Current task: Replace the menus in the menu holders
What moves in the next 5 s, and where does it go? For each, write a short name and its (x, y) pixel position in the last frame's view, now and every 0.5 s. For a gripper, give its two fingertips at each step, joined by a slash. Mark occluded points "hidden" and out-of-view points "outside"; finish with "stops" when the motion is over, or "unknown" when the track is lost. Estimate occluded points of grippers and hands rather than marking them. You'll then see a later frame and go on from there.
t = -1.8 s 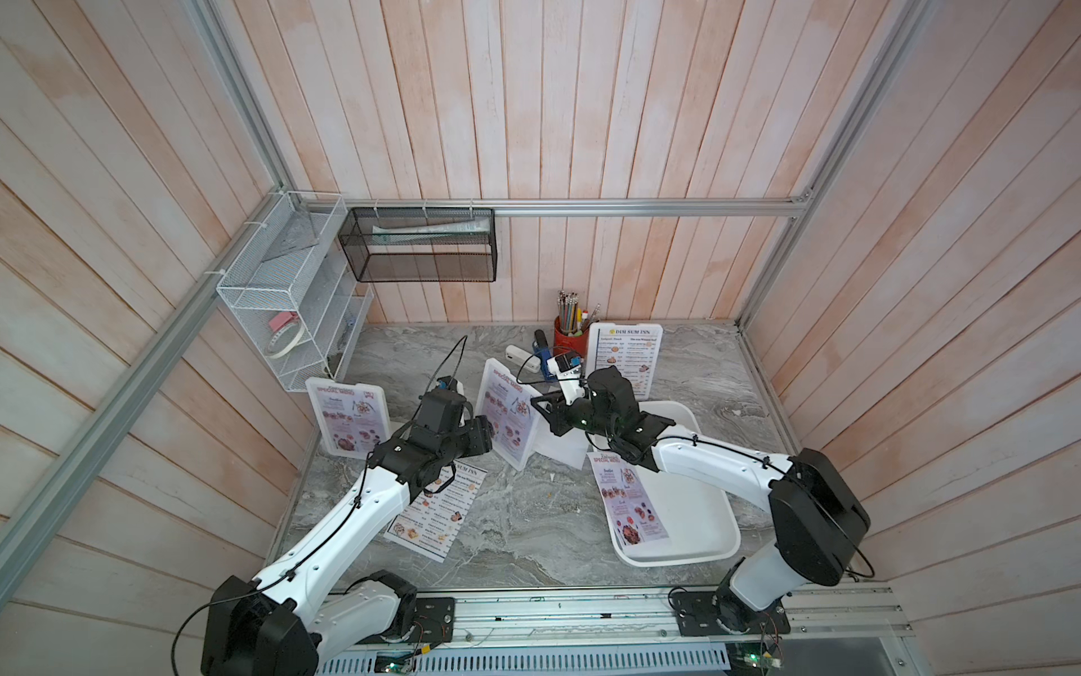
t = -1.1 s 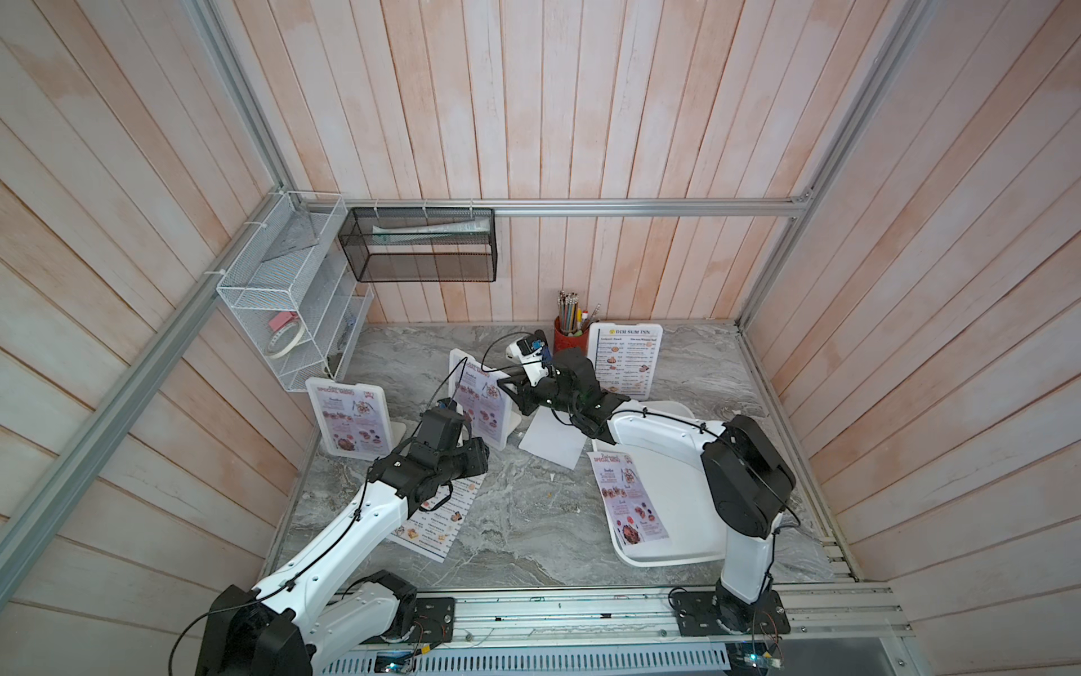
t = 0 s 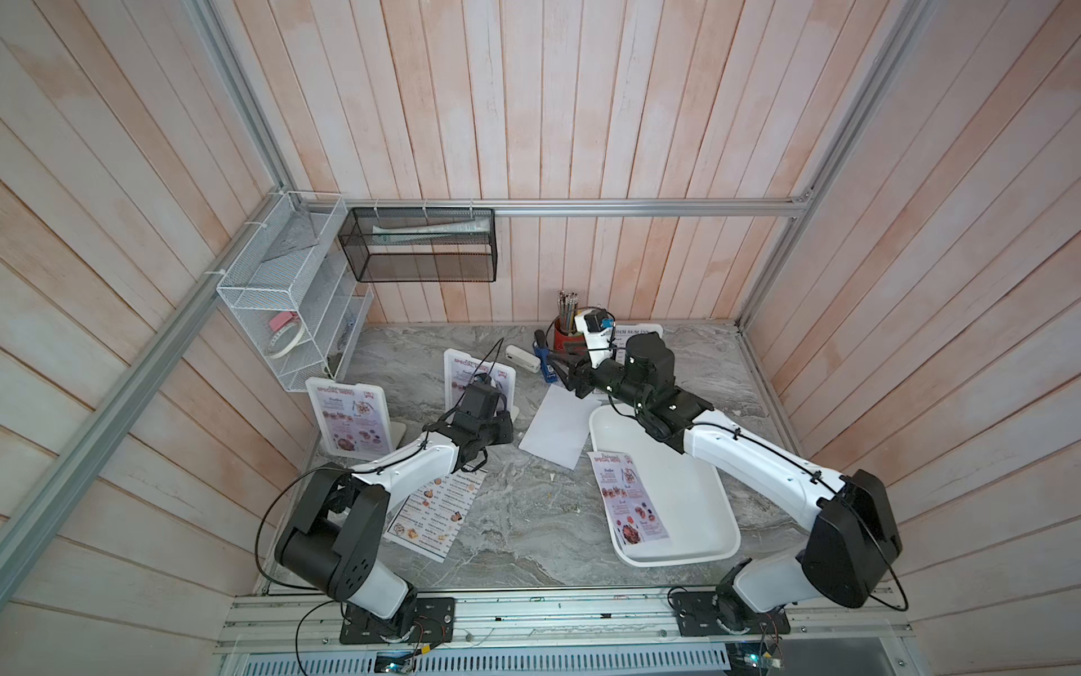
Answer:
robot's left gripper: (496, 424)/(510, 422) (497, 403)/(513, 402) (473, 397)/(489, 395) (462, 392)/(477, 389) (483, 399)/(501, 397) (492, 394)/(508, 392) (483, 392)/(499, 389) (487, 393)/(505, 391) (486, 409)/(505, 406) stops
robot's right gripper: (546, 357)/(561, 346) (558, 367)/(573, 357) (557, 368)/(573, 359) (560, 383)/(576, 375) (593, 372)/(610, 369) (613, 379)/(631, 379) (630, 376)/(648, 377) (662, 363)/(686, 366) (652, 353)/(673, 352) (630, 355)/(646, 349) (621, 367)/(636, 359)

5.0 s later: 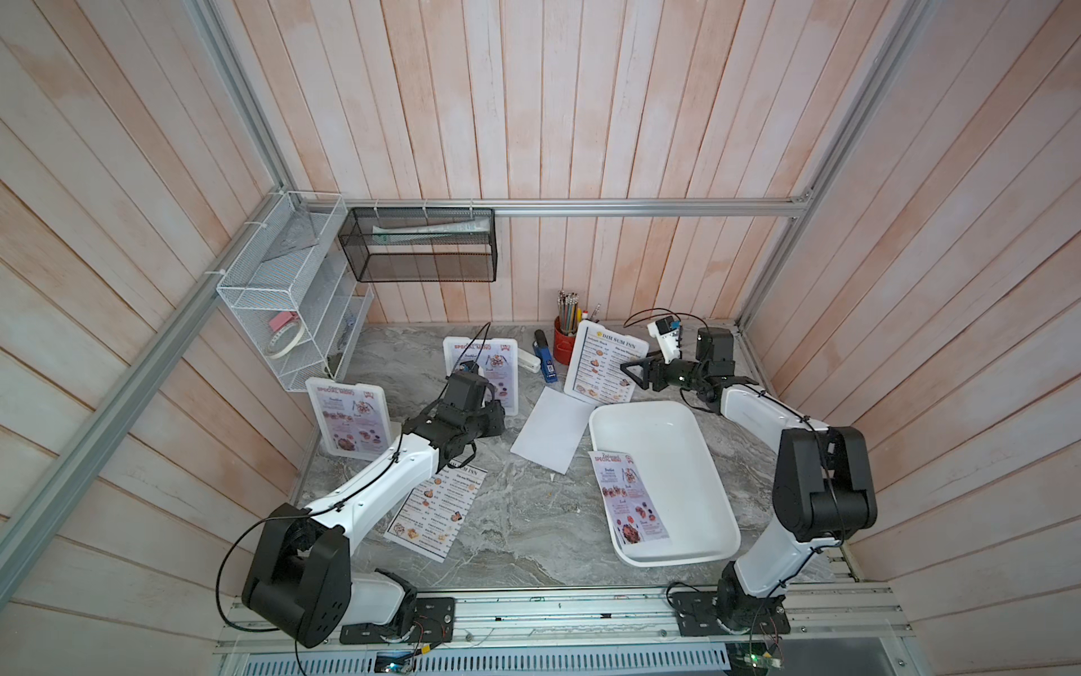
white menu holder: (605, 365) (605, 365) (605, 365) (608, 364) (611, 362) (614, 351) (609, 346) (570, 367) (547, 411) (540, 433) (544, 440)
white printed menu sheet: (606, 365) (606, 365) (606, 365) (609, 364) (613, 362) (616, 351) (611, 346) (572, 367) (549, 411) (542, 433) (546, 440)
robot's left gripper: (484, 415)/(503, 412) (484, 416)/(503, 414) (481, 418)/(501, 415) (482, 418)/(502, 415) (482, 417)/(502, 415) (480, 414)/(501, 412) (475, 400)/(498, 397) (462, 395)/(486, 391) (459, 398)/(484, 393) (456, 410)/(481, 405) (456, 409)/(481, 403)
robot's right gripper: (621, 367)/(636, 359) (626, 364)/(640, 359) (623, 355)/(629, 352) (629, 354)/(631, 352) (632, 354)/(634, 353) (637, 344)/(640, 343) (635, 330)/(638, 328) (595, 350)/(598, 348) (564, 403)/(566, 400) (560, 419)/(562, 417) (562, 426)/(564, 424)

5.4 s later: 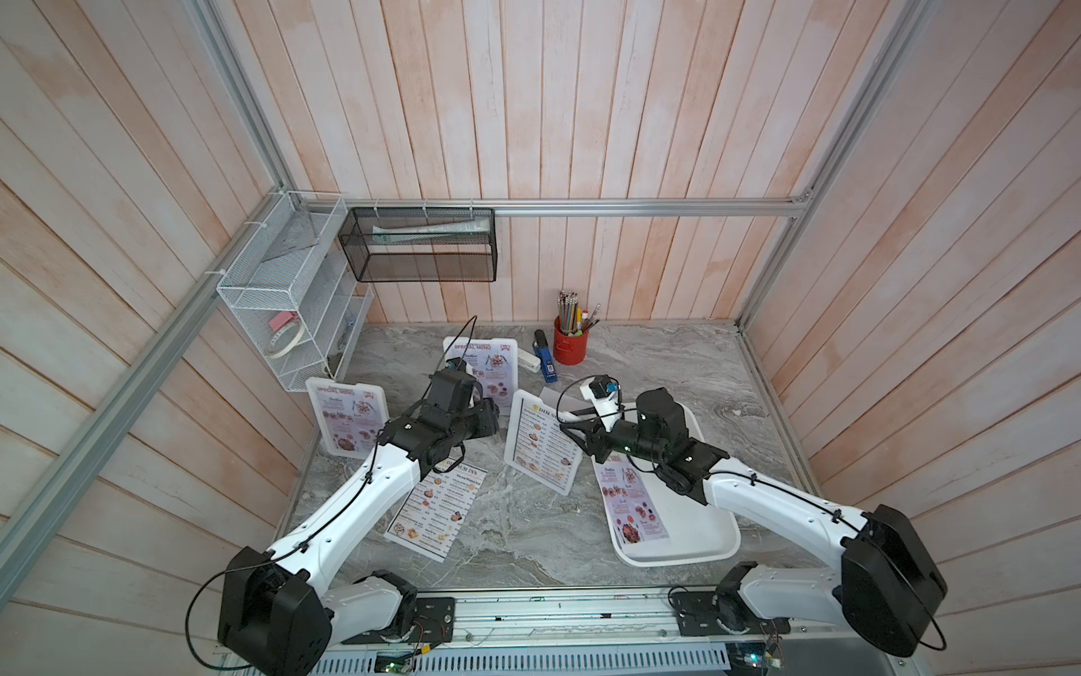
white printed menu sheet: (546, 443) (547, 443) (549, 441) (549, 439) (549, 439) (549, 439) (548, 439) (547, 437) (548, 431) (550, 420) (554, 400)
robot's left gripper: (473, 415)/(497, 410) (495, 430)/(513, 428) (503, 428)/(520, 426) (496, 420)/(514, 418) (487, 417)/(506, 415) (485, 412)/(504, 411) (487, 412)/(506, 410) (488, 412)/(507, 411) (488, 412)/(507, 411) (488, 412)/(507, 410) (481, 397)/(500, 395)
robot's right gripper: (561, 426)/(569, 416) (548, 382)/(553, 378) (549, 400)/(553, 397) (551, 406)/(553, 404) (550, 404)/(552, 403) (550, 407)/(551, 407) (551, 406)/(551, 406) (550, 403)/(551, 403) (549, 402)/(550, 402) (549, 394)/(549, 394) (563, 362)/(563, 362)

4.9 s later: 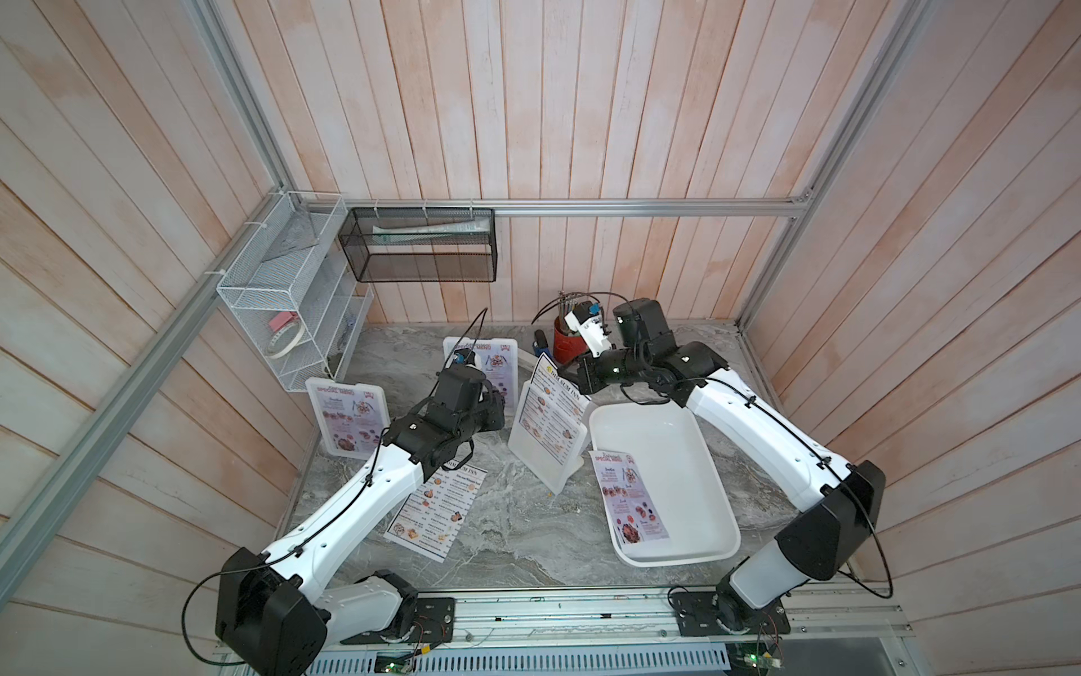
white printed menu sheet: (552, 411) (562, 355) (525, 363) (456, 446) (467, 469) (471, 487) stops
robot's left gripper: (484, 402)/(503, 400) (453, 388)/(477, 382) (415, 380)/(441, 368) (402, 380)/(428, 366) (402, 388)/(428, 374) (407, 397)/(433, 384) (462, 405)/(487, 400) (541, 458)/(565, 461) (576, 508)/(601, 515) (594, 503)/(619, 509) (598, 499)/(619, 503)
robot's right gripper: (558, 372)/(558, 372) (576, 327)/(576, 327) (515, 357)/(515, 357) (451, 424)/(451, 424) (471, 444)/(471, 444) (465, 428)/(470, 421) (516, 363)/(530, 354) (625, 414)/(645, 420) (641, 477)/(662, 488) (633, 478)/(651, 491) (626, 479)/(643, 492)

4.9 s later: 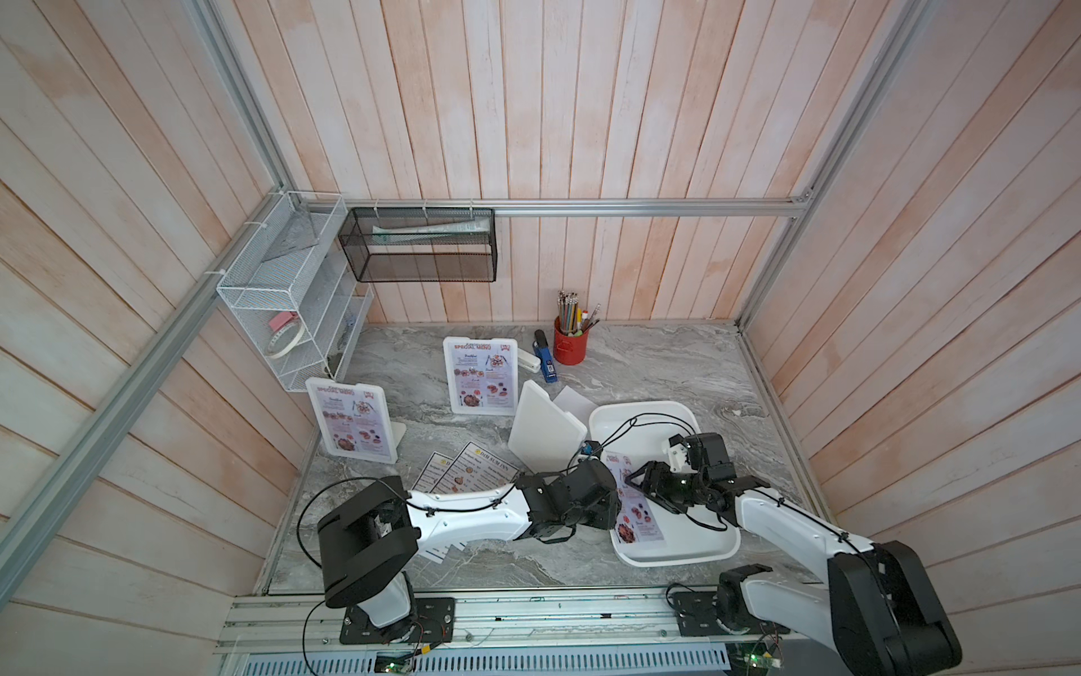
pink special menu sheet: (628, 499) (628, 499) (628, 496) (628, 487) (621, 447) (607, 403) (600, 404) (599, 401) (602, 398) (597, 396) (617, 355)
robot's left gripper: (597, 501)/(620, 506) (604, 494)/(619, 497) (613, 491)/(620, 492) (625, 485)/(625, 485) (637, 448)/(637, 448) (597, 406)/(597, 406) (594, 410)/(594, 411) (580, 402)/(580, 402) (576, 397)/(577, 397) (569, 387)/(585, 395) (500, 407)/(518, 405)
robot's right gripper: (627, 480)/(644, 493) (624, 478)/(640, 491) (624, 477)/(639, 490) (631, 461)/(647, 474) (653, 404)/(668, 407) (640, 411)/(646, 406) (625, 414)/(623, 402) (628, 415)/(625, 402) (628, 404)/(628, 401) (625, 388)/(625, 388) (631, 356)/(631, 356)

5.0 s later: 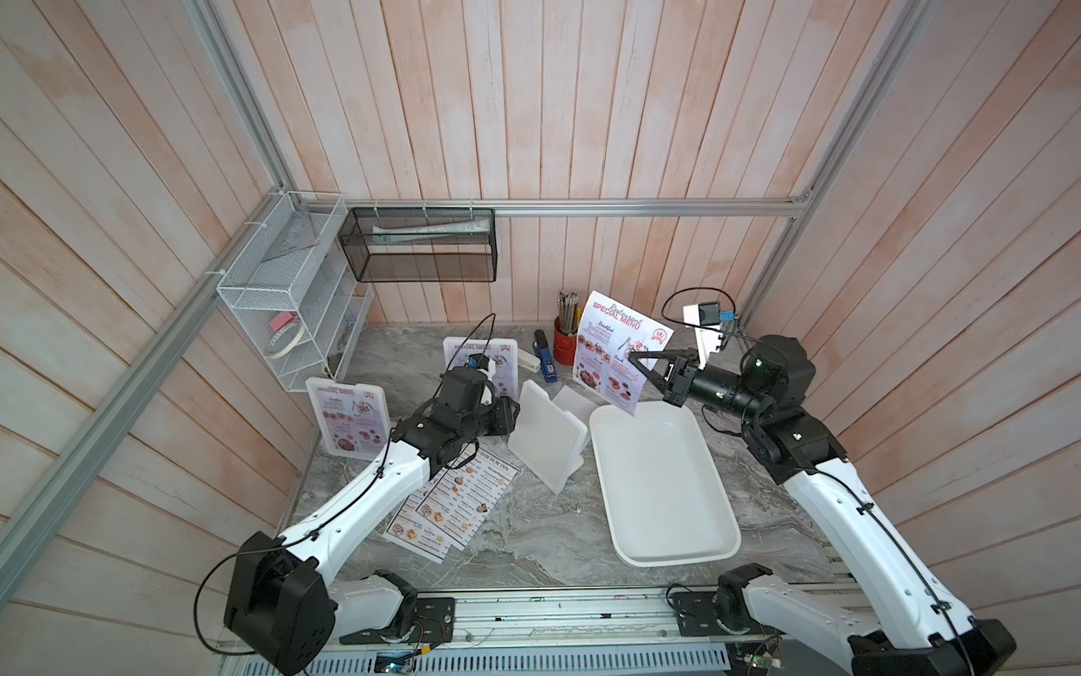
pink special menu sheet: (618, 352) (604, 359) (601, 363) (602, 368) stops

